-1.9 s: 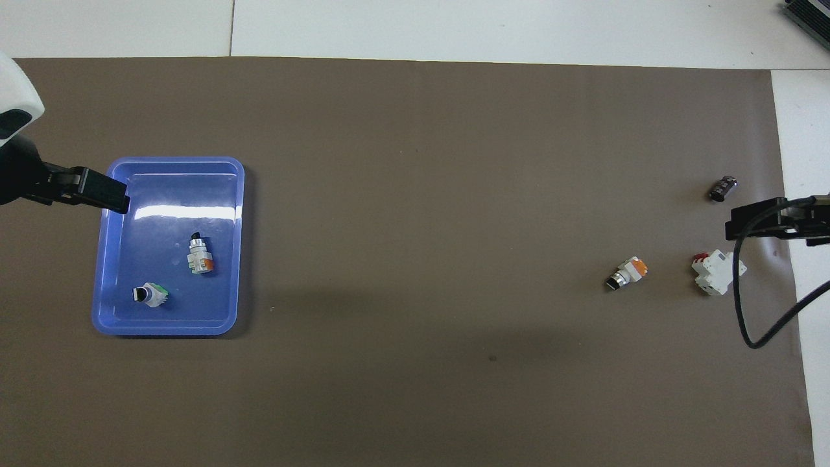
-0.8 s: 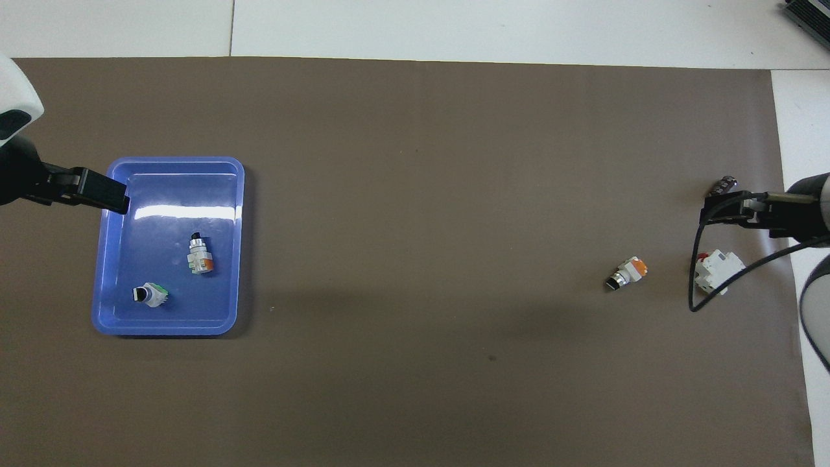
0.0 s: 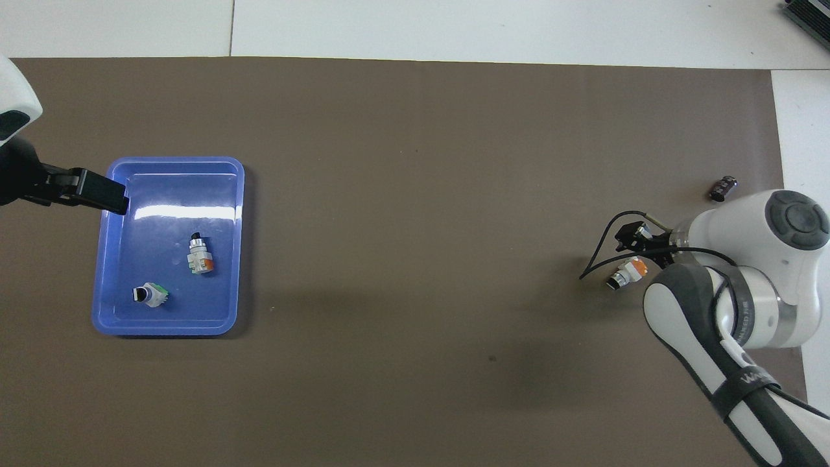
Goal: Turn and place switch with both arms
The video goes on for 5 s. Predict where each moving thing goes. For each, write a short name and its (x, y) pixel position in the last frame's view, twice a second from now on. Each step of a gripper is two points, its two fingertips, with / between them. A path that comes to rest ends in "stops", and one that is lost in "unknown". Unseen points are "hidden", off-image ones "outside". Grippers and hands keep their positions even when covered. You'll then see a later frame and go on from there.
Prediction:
white and orange rotary switch with black knob: (628, 274) (628, 274) (627, 274) (620, 271) (586, 250) (442, 194) (358, 202) (306, 222) (303, 225) stops
robot's left gripper: (120, 206)/(48, 198) (120, 206)/(48, 198) (120, 206)/(48, 198) (120, 206)/(48, 198) (121, 208)/(49, 199) (125, 210)/(52, 201) (155, 194)/(104, 209) (177, 164)/(149, 207) (236, 203)/(212, 244) (301, 224)/(278, 258) (294, 223)/(278, 247)
robot's right gripper: (657, 279)/(619, 248) (649, 284)/(615, 253) (641, 282)/(617, 259) (620, 273)/(608, 256) (555, 232)/(550, 209) (427, 208)/(428, 179) (311, 233)/(315, 202) (296, 239)/(300, 208) stops

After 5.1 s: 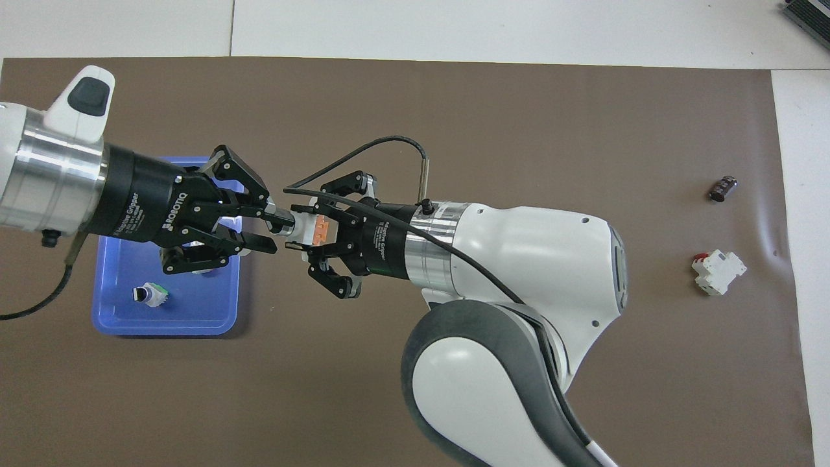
white and orange rotary switch with black knob: (301, 227) (301, 227) (301, 227) (301, 227) (301, 227) (297, 229) (287, 226) (278, 231) (273, 236) (224, 221) (197, 232)
robot's left gripper: (291, 221)/(275, 246) (277, 215)/(262, 239) (283, 224)/(272, 239) (281, 228)/(276, 235) (281, 229)/(276, 235) (277, 223)/(275, 232) (261, 215)/(262, 223) (249, 220)/(252, 226) (247, 221)/(250, 226) (184, 207)/(188, 212) (178, 220)/(181, 226)
robot's right gripper: (292, 241)/(296, 210) (292, 241)/(296, 210) (292, 241)/(296, 210) (292, 241)/(297, 210) (292, 242)/(296, 210) (288, 244)/(293, 212) (275, 240)/(279, 209) (267, 248)/(271, 218) (266, 249)/(270, 219) (279, 251)/(288, 191) (365, 253)/(354, 187)

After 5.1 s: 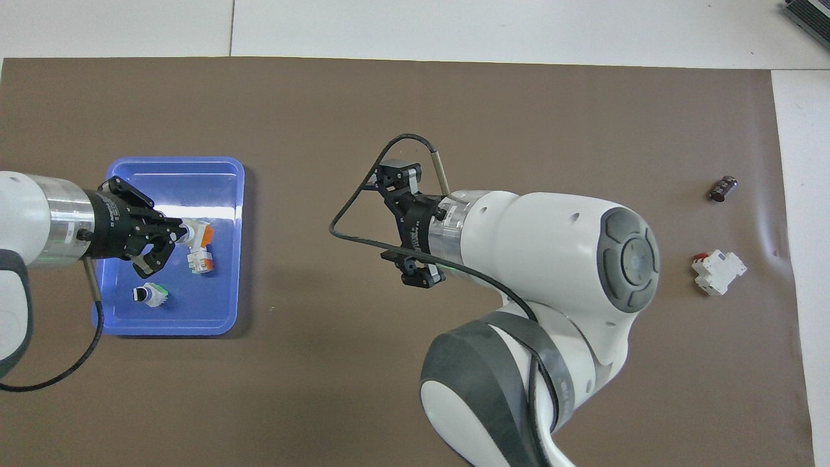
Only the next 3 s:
white and orange rotary switch with black knob: (195, 233) (176, 249) (172, 270) (177, 296) (180, 314) stops
robot's left gripper: (177, 224)/(180, 229) (154, 251)/(152, 257) (154, 283)/(149, 286) (169, 294)/(146, 296) (141, 293)/(100, 286) (156, 278)/(112, 269) (119, 240)/(62, 231)
robot's right gripper: (383, 249)/(368, 185) (552, 208)/(507, 172) (690, 216)/(636, 191) (808, 224)/(739, 200) (829, 232)/(753, 216) stops

